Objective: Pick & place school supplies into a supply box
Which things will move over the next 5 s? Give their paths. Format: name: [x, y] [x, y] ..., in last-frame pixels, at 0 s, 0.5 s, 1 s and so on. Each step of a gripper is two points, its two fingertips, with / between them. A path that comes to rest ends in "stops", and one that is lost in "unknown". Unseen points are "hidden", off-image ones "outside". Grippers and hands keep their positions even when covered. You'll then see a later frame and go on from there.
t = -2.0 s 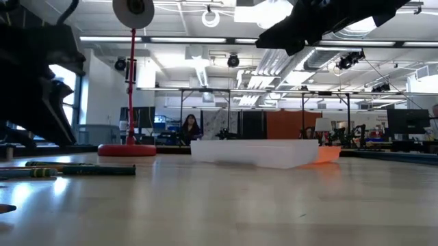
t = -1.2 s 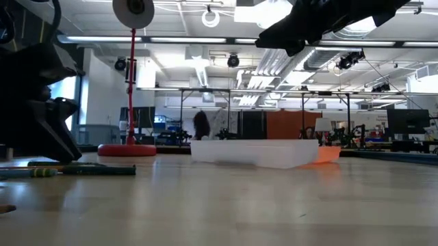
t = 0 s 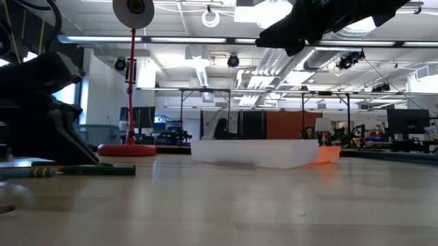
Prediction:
dark green pen: [72, 164] [154, 127] [214, 117] [234, 135] [240, 136] hidden hidden hidden hidden hidden hidden
robot's left gripper: [87, 175]/[86, 176] [174, 125]/[173, 126] [231, 106]/[231, 106] [253, 136]/[254, 137] [256, 134]/[258, 135] [253, 135]/[257, 137] [253, 135]/[257, 137] [257, 129]/[262, 130] stops
robot's right gripper: [258, 38]/[256, 42] [258, 38]/[256, 42] [256, 41]/[255, 45] [257, 47]/[256, 50] [258, 48]/[257, 51] [345, 54]/[332, 61] outside outside outside outside outside

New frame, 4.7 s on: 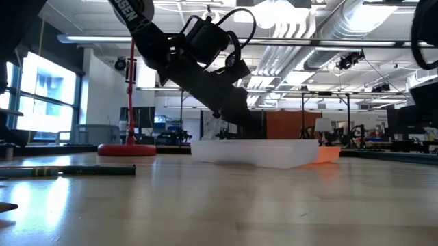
pink pen: hidden [402, 150] [251, 92] [252, 141] hidden hidden hidden hidden hidden hidden hidden
robot's left gripper: [258, 127]/[263, 128] [261, 118]/[265, 119] [225, 55]/[231, 55] [211, 53]/[218, 54] [205, 55]/[212, 58] [200, 59]/[207, 62] stops
robot's right gripper: outside [437, 163]/[435, 162] [258, 108]/[259, 108] [264, 156]/[265, 155] [293, 127]/[293, 126] outside/[433, 89] outside outside outside outside outside

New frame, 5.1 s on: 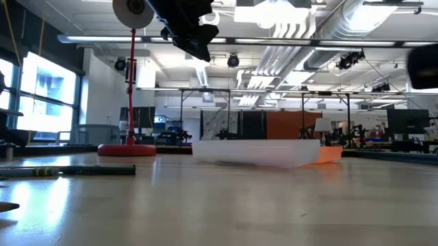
black and grey pen: hidden hidden hidden hidden hidden hidden hidden hidden [393, 150] [319, 118] [275, 133]
robot's right gripper: outside [275, 85]/[274, 84] [244, 119]/[245, 119] [247, 134]/[249, 134] [255, 95]/[256, 101] [374, 98]/[355, 103] outside outside [418, 162]/[412, 161] [283, 92]/[283, 91] [254, 130]/[255, 130]

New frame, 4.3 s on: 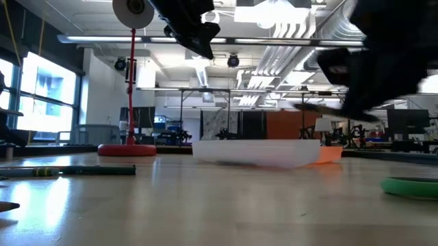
black and grey pen: [337, 112] [293, 127] [257, 139] hidden hidden hidden hidden hidden hidden hidden hidden
green-handled scissors: [419, 187] [419, 187] [419, 187] [419, 187] [419, 187] [418, 186] [418, 185] [418, 184] [347, 122] [270, 116] [266, 120]
robot's left gripper: [207, 56]/[213, 58] [207, 56]/[214, 58] [209, 54]/[215, 56] [210, 54]/[217, 56] [210, 54]/[217, 56] [211, 54]/[217, 56] [211, 54]/[217, 56] [211, 54]/[218, 56] [207, 52]/[214, 54] [187, 33]/[195, 38] [183, 32]/[192, 37]
robot's right gripper: [339, 116]/[337, 116] [253, 94]/[254, 95] [256, 140]/[257, 141] [254, 130]/[257, 131] [357, 99]/[344, 108] [399, 123]/[373, 129] [418, 203]/[388, 200] [384, 220]/[381, 219] [286, 92]/[285, 92] [250, 108]/[250, 108] [242, 100]/[242, 100]

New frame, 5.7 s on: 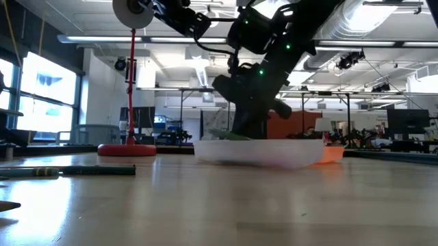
dark green marker: [99, 170] [99, 170] [99, 170] [99, 170] [99, 170] [99, 170] [99, 170] [99, 170] [99, 170] [111, 170] [124, 169]
robot's left gripper: [180, 30]/[189, 36] [180, 31]/[189, 36] [161, 10]/[168, 18] [120, 23]/[124, 18] [129, 26]/[134, 22] stops
robot's right gripper: [233, 134]/[234, 134] [225, 114]/[229, 115] [251, 56]/[254, 57] [249, 50]/[251, 52] [162, 77]/[160, 79] [101, 134]/[106, 130] [115, 158]/[121, 155] [114, 158]/[120, 156] [115, 194]/[121, 189] [132, 168]/[133, 167] [242, 99]/[242, 99]

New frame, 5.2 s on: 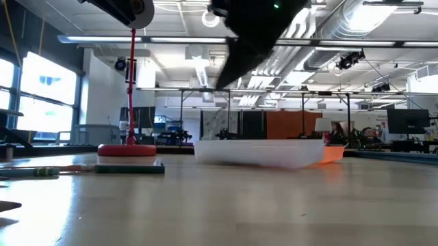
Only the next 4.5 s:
dark green marker: [129, 169] [129, 169] [130, 169] [127, 169] [131, 159] [212, 116] [255, 116] hidden hidden hidden
robot's right gripper: [216, 90]/[216, 90] [121, 117]/[123, 116] [119, 172]/[123, 166] [122, 203]/[122, 198] [120, 177]/[120, 176] [202, 103]/[202, 102] [241, 121]/[242, 120] [194, 110]/[198, 110] [89, 80]/[92, 79] [69, 120]/[72, 119]

